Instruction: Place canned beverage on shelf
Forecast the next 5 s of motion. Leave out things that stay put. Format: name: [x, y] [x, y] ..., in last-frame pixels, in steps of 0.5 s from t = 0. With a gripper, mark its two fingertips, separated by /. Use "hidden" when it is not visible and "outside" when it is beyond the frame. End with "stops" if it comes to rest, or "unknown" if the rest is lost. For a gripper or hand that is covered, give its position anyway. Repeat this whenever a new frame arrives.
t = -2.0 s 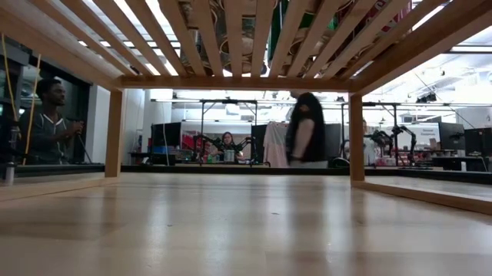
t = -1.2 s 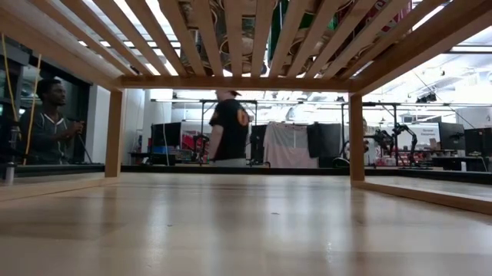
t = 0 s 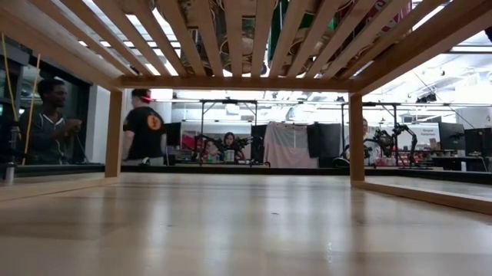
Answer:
red beverage can: hidden hidden [123, 2] [115, 4] [108, 5] [107, 4] [106, 4] [108, 6] stops

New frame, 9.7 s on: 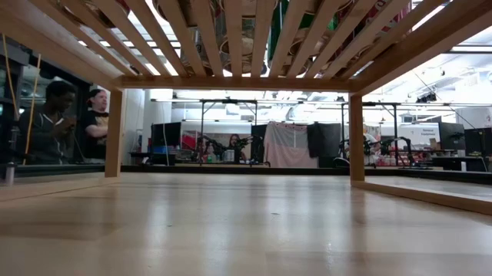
left gripper: outside outside outside [65, 44]/[92, 37] [73, 56]/[95, 49] [75, 58]/[95, 52] [75, 58]/[95, 52] [75, 58]/[95, 52] [75, 58]/[95, 52] [75, 60]/[95, 53] [78, 62]/[97, 56]
right gripper: outside outside outside outside outside [380, 54]/[381, 51] [379, 71]/[381, 68] [379, 93]/[380, 89] [379, 99]/[380, 95] [385, 75]/[386, 72] [384, 73]/[386, 70]

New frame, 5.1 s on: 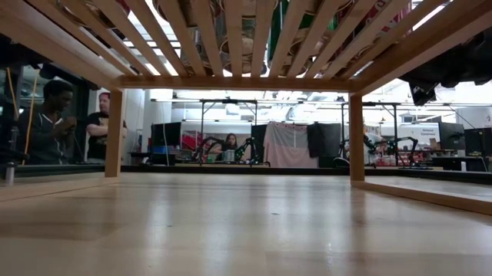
left gripper: [78, 63]/[97, 57] [94, 82]/[101, 80] [97, 86]/[101, 84] stops

